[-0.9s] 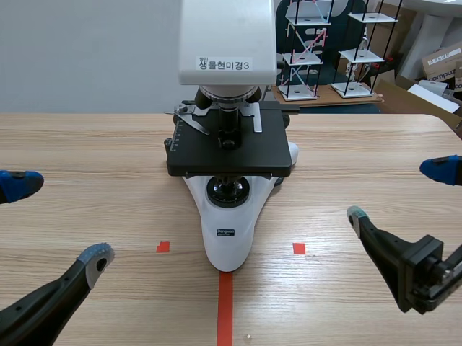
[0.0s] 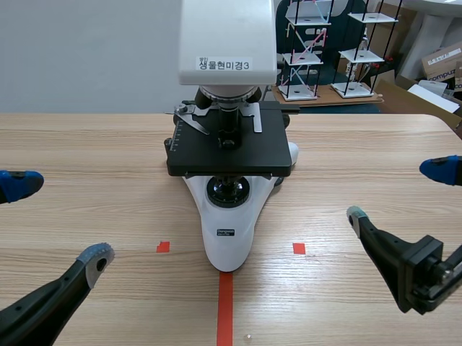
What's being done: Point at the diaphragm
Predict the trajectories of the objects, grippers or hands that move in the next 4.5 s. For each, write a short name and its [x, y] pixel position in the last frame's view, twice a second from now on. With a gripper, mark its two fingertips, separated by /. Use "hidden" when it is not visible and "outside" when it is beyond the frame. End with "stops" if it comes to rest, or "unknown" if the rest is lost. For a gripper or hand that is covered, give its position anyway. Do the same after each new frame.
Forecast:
left gripper: [41, 180]/[110, 249] [65, 259]/[71, 265] [69, 279]/[74, 283] [122, 259]/[126, 263] [144, 236]/[149, 240] [146, 226]/[150, 230] stops

